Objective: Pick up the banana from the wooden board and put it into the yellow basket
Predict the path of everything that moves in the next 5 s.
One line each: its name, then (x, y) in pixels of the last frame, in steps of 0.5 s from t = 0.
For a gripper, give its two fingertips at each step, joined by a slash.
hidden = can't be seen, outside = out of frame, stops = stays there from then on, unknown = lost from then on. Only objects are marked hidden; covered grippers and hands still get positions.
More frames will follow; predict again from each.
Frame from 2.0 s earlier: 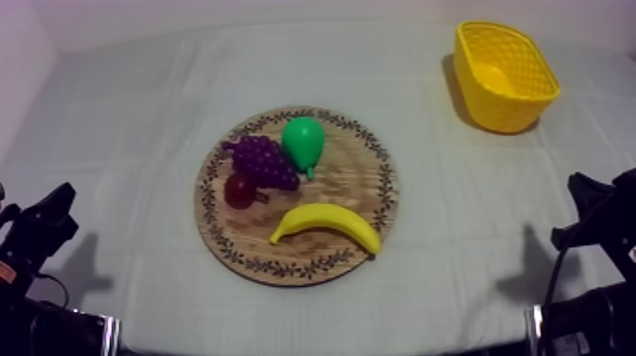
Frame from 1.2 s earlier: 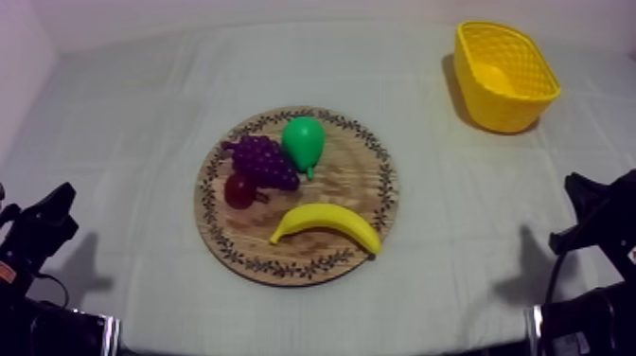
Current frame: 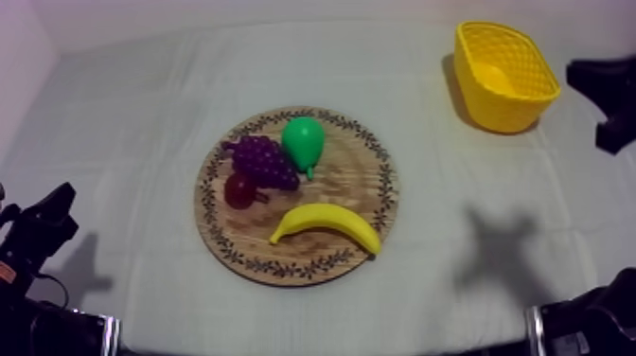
yellow banana: (326, 220) (326, 220) (326, 220) (326, 220) (326, 220) (326, 220) (326, 220) (326, 220) (326, 221) (330, 222) (350, 174)
robot's right gripper: (569, 75)/(569, 75) (465, 51)/(466, 50) (399, 140)/(399, 139) (392, 212)/(403, 144) (387, 231)/(395, 156) (371, 243)/(377, 179) (352, 257)/(357, 200) (341, 248)/(349, 195) (336, 246)/(344, 197) (345, 238)/(347, 213) (347, 189)/(351, 167)

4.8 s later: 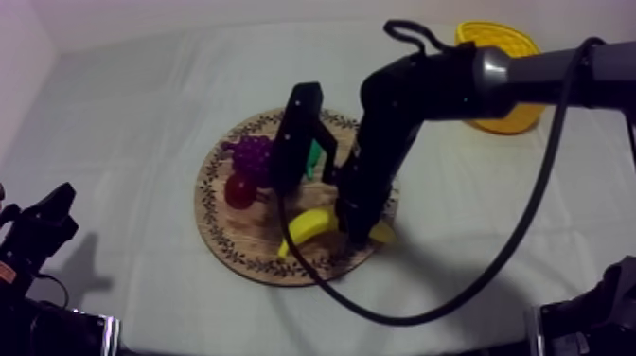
yellow banana: (335, 223) (373, 102) (429, 23) (485, 25) (494, 48) (496, 68) (500, 83) stops
robot's right gripper: (348, 226)/(351, 203) (367, 96)/(376, 79) (436, 25)/(449, 16) (489, 29)/(503, 25) (499, 52)/(512, 49) (494, 67)/(513, 64) (517, 54)/(524, 54) (557, 52)/(558, 52) (568, 104)/(569, 104) (562, 177)/(563, 177) (569, 196)/(570, 196)

